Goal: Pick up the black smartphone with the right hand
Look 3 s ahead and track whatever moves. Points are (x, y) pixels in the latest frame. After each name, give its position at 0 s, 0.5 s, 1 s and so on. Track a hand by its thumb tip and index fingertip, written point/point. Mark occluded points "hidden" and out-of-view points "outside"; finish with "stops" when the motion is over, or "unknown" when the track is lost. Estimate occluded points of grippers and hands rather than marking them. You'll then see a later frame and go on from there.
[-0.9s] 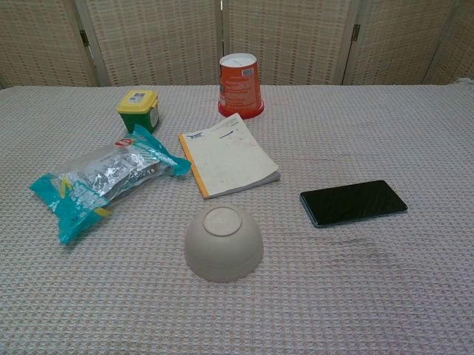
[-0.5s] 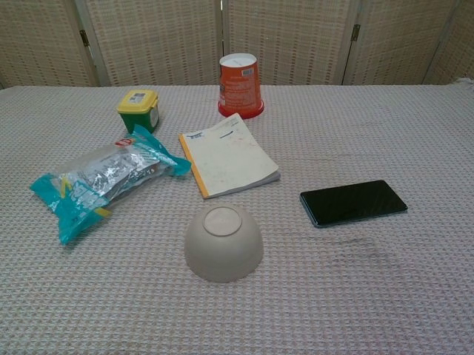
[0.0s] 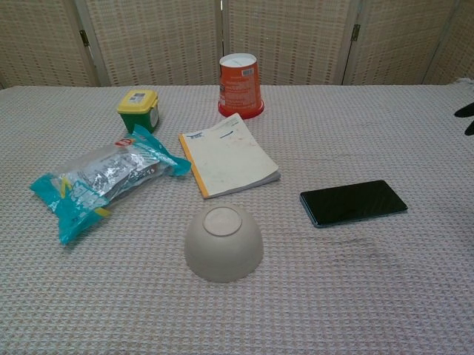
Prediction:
black smartphone with blue back: (353, 203) (353, 203) (353, 203) (353, 200) (350, 197) (340, 195) (327, 186)
right robot hand: (473, 177)/(465, 134) (392, 221)/(354, 170) (379, 221)/(346, 178) (370, 218)/(341, 183) (361, 206)/(336, 184) (350, 195)/(332, 192) (342, 170)/(314, 145)

